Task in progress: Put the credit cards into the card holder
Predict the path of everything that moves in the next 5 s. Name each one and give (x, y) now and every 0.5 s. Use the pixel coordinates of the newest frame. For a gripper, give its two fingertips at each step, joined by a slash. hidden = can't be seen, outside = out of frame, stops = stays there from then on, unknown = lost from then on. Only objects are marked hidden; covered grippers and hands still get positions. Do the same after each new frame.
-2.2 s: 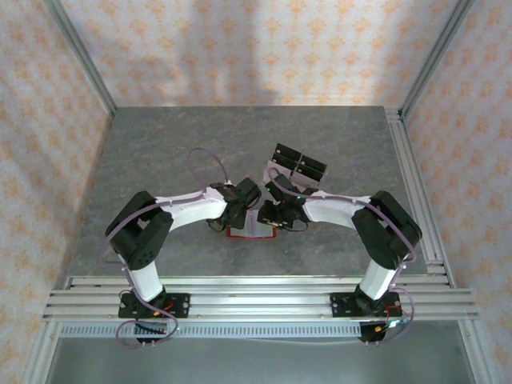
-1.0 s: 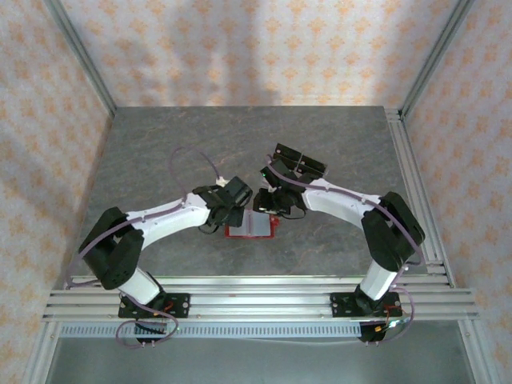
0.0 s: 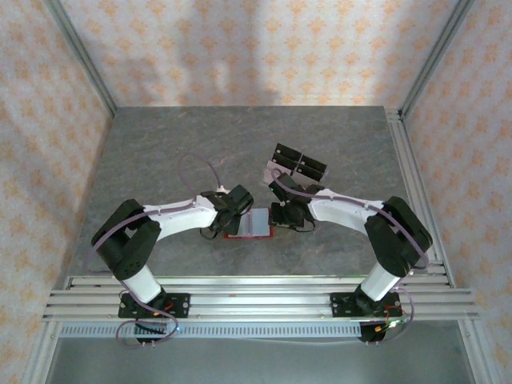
clear stand with cards: (294, 174) (294, 174) (294, 174) (294, 174) (294, 175) (294, 177) (300, 176) (307, 175) (320, 174) stops
pale pink credit card: (301, 195) (301, 195) (301, 195) (301, 195) (299, 197) (296, 200) (297, 199) (300, 196) (310, 195) stops
robot's left gripper: (207, 220)/(229, 225) (206, 216)/(229, 221) (202, 198)/(231, 199) (201, 199)/(230, 199) stops
robot's right gripper: (273, 222)/(281, 223) (277, 186)/(287, 187) (293, 187)/(306, 183) (296, 191)/(307, 186) (300, 192)/(306, 189) (296, 195)/(301, 193) (297, 195)/(299, 195) (302, 192)/(302, 192) (314, 192)/(319, 193) (310, 190)/(316, 190) (311, 189)/(315, 189)

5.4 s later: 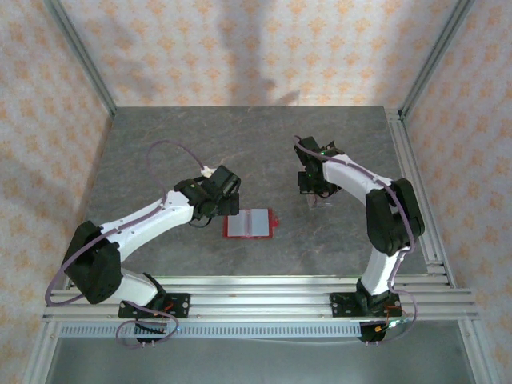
pale pink credit card: (310, 194) (310, 194) (310, 194) (309, 194) (306, 187) (283, 187) (260, 205) (259, 219) (265, 218) (266, 217) (259, 215)
robot's left gripper: (202, 203)/(230, 203) (202, 203)/(231, 203) (202, 203)/(231, 203) (202, 203)/(231, 203) (202, 204)/(231, 204) (202, 206)/(231, 210) (204, 219)/(232, 227) (202, 219)/(230, 226) (199, 225)/(227, 230) (205, 220)/(234, 225) (203, 218)/(231, 223)
robot's right gripper: (311, 190)/(313, 190) (310, 189)/(313, 189) (310, 189)/(312, 189) (310, 190)/(311, 190) (310, 184)/(310, 184) (287, 181)/(287, 181) (263, 209)/(263, 209) (262, 218)/(262, 218) (271, 219)/(271, 219) (273, 215)/(273, 215) (263, 213)/(263, 213)

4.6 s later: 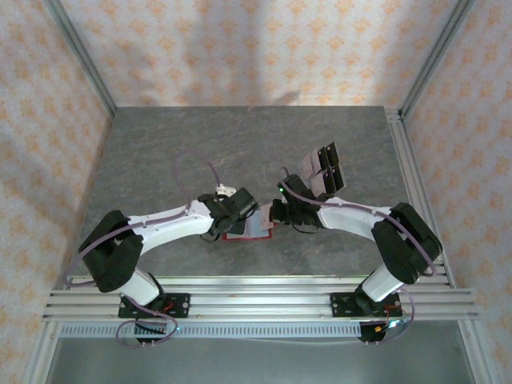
pale pink credit card: (266, 217) (257, 214) (251, 217) (250, 216) (251, 219) (252, 221) (252, 222) (252, 223) (250, 223) stops
robot's right gripper: (272, 215)/(272, 215) (260, 214)/(260, 214) (255, 214)/(255, 214) (254, 214)/(254, 214) (255, 219)/(255, 219) (258, 222)/(258, 222) (258, 221)/(258, 221) (259, 222)/(259, 222) (256, 222)/(256, 222) stops

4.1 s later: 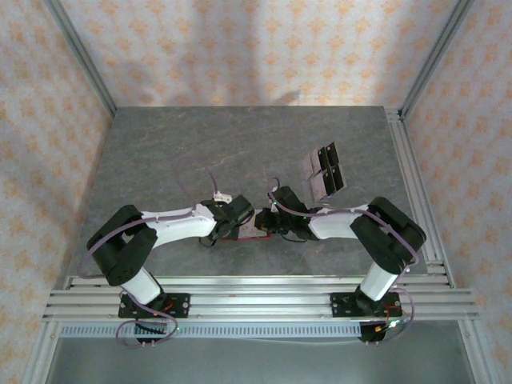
pale pink credit card: (250, 223) (248, 223) (247, 223) (246, 223) (244, 223) (240, 223) (239, 223) (239, 223) (237, 223) (233, 223) (233, 223)
robot's left gripper: (200, 222)/(227, 227) (200, 222)/(227, 227) (200, 222)/(227, 227) (187, 215)/(216, 213) (182, 225)/(210, 224) (185, 225)/(214, 224) stops
robot's right gripper: (255, 223)/(255, 223) (255, 224)/(255, 224) (252, 223)/(252, 223) (251, 223)/(251, 223) (250, 223)/(250, 223) (243, 221)/(248, 222) (250, 216)/(255, 217) (253, 219)/(253, 219) (249, 219)/(249, 219) (242, 219)/(242, 219) (244, 219)/(244, 219)

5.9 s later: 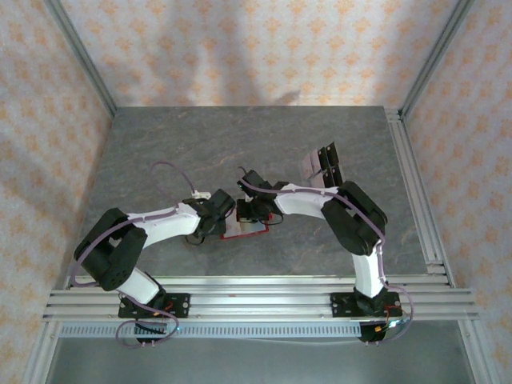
robot's right gripper: (240, 219)/(240, 219) (239, 215)/(242, 216) (252, 214)/(266, 215) (250, 218)/(264, 219) (249, 222)/(263, 223) (247, 223)/(261, 224) (240, 222)/(253, 223) (234, 218)/(247, 221) (233, 218)/(246, 221) (238, 219)/(251, 221) (243, 216)/(256, 219)

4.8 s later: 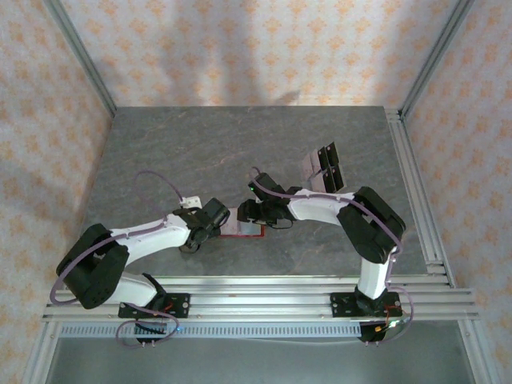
robot's left gripper: (180, 231)/(208, 225) (181, 231)/(209, 225) (182, 230)/(210, 224) (182, 232)/(210, 226) (182, 232)/(210, 226) (182, 232)/(210, 226) (182, 232)/(210, 226) (182, 232)/(210, 226) (182, 232)/(210, 226) (180, 230)/(208, 223) (170, 229)/(199, 218)
robot's right gripper: (241, 217)/(254, 220) (244, 215)/(257, 218) (246, 214)/(259, 217) (237, 219)/(250, 221) (242, 215)/(255, 217) (246, 213)/(259, 215) (248, 214)/(261, 216) (243, 216)/(255, 218) (234, 218)/(246, 221) (232, 218)/(244, 220) (224, 215)/(237, 217)

